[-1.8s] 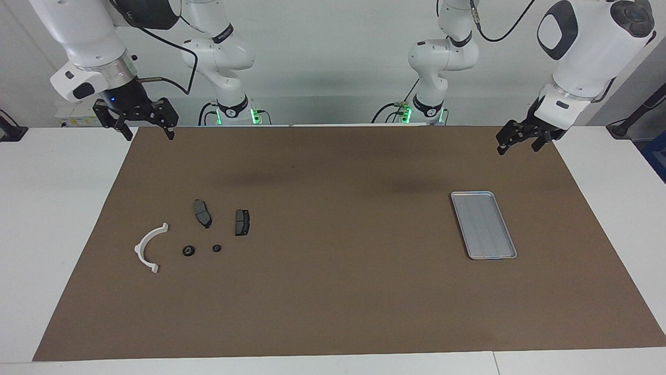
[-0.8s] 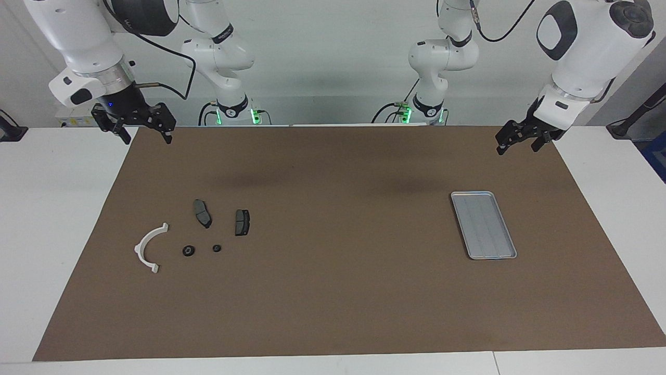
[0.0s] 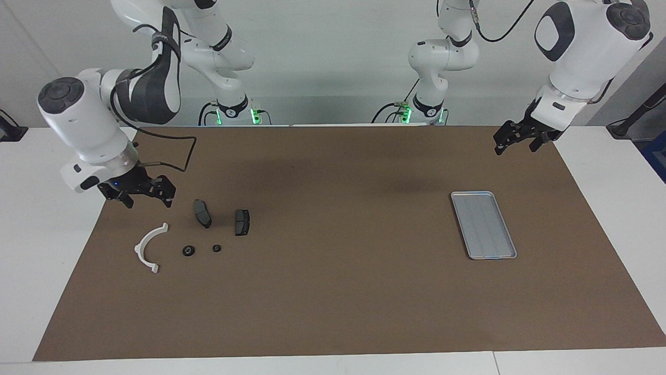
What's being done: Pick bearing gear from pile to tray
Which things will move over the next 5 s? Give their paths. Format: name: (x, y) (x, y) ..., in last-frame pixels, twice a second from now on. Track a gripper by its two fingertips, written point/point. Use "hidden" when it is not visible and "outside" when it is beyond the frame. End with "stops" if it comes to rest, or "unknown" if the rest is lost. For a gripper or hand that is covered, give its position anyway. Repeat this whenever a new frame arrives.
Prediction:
larger black bearing gear: (188, 251) (188, 251) (188, 251) (188, 251) (188, 251) (188, 251) (183, 246) (194, 236) (284, 199) (329, 187) (336, 196)
robot's left gripper: (500, 152)/(532, 149) (500, 152)/(532, 148) (500, 152)/(532, 148) (500, 152)/(532, 148) (500, 151)/(532, 148) (500, 151)/(532, 148) (499, 152)/(531, 148) (498, 152)/(530, 148) (496, 153)/(527, 149) (495, 153)/(526, 150) (487, 160)/(517, 154)
robot's right gripper: (132, 204)/(167, 204) (143, 229)/(178, 228) (154, 246)/(187, 244) (163, 255)/(194, 253) (169, 254)/(198, 251) (173, 253)/(201, 250) (181, 253)/(193, 252) (184, 237)/(197, 236) (280, 200)/(292, 201) (325, 190)/(336, 191) (331, 202)/(341, 203)

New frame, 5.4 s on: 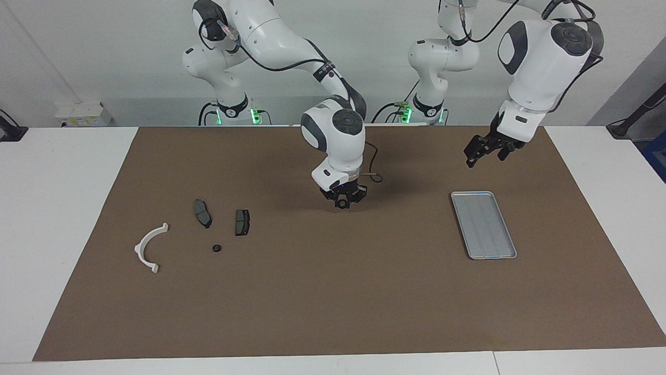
robot's left gripper: (472, 165)/(500, 158) (471, 167)/(500, 160) (471, 169)/(499, 161) (439, 178)/(467, 171) (372, 190)/(399, 182) (323, 211)/(348, 203) (325, 215)/(350, 206) (326, 215)/(350, 205) (329, 217)/(349, 209) (334, 215)/(343, 211) (340, 215)/(349, 211)
robot's right gripper: (337, 206)/(347, 207) (336, 210)/(346, 212) (333, 213)/(346, 215) (286, 219)/(317, 223) (205, 236)/(240, 234) (199, 235)/(232, 233) (192, 240)/(225, 237) (190, 243)/(221, 240) (194, 248)/(225, 245) (197, 253)/(227, 250) (203, 254)/(230, 250)

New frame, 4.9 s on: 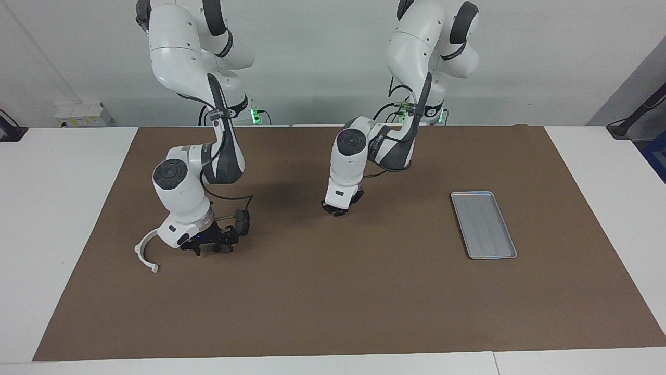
larger black bearing gear: (338, 210) (354, 210) (435, 204) (463, 203) (470, 203) stops
smaller black bearing gear: (216, 248) (216, 248) (216, 248) (216, 248) (266, 220) (321, 194) (354, 188) (355, 199) (354, 204) stops
robot's left gripper: (336, 215)/(345, 211) (383, 209)/(392, 204) (442, 206)/(452, 203) (464, 207)/(474, 206) (471, 206)/(480, 206) (466, 206)/(475, 206) (466, 208)/(475, 207) (464, 208)/(474, 207) (462, 208)/(487, 206) (435, 207)/(461, 203) (372, 196)/(398, 188)
robot's right gripper: (201, 253)/(231, 250) (204, 252)/(231, 249) (208, 250)/(229, 248) (215, 251)/(223, 250) (255, 223)/(263, 223) (339, 181)/(346, 183) (351, 190)/(358, 191) (352, 201)/(359, 202) (348, 204)/(359, 206) (325, 207)/(353, 214) (240, 225)/(274, 223)

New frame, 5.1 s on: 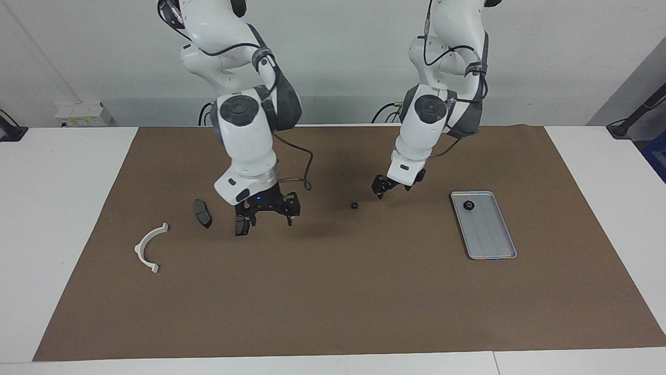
smaller black bearing gear: (354, 205) (354, 205) (354, 205) (354, 205) (354, 205) (354, 205) (354, 205) (355, 205) (393, 200) (460, 208) (484, 220)
robot's left gripper: (362, 193)/(387, 185) (335, 209)/(359, 199) (339, 212)/(359, 203) (341, 212)/(359, 204) (346, 212)/(361, 206) (348, 213)/(363, 207) (347, 212)/(360, 207) (352, 211)/(358, 209) (390, 204)/(396, 202) (456, 213)/(463, 211) (483, 226)/(490, 225)
robot's right gripper: (219, 223)/(254, 220) (154, 158)/(193, 155) (142, 152)/(180, 150) (129, 145)/(167, 145) stops

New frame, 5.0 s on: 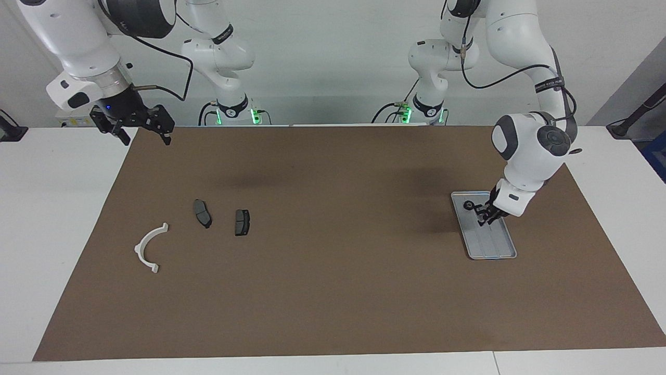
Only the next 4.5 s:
robot's left gripper: (482, 225)/(488, 223) (487, 233)/(493, 231) (490, 236)/(497, 234) (489, 236)/(496, 234) (484, 236)/(503, 232) (495, 218)/(516, 214) (501, 175)/(530, 169) (501, 151)/(531, 145) stops

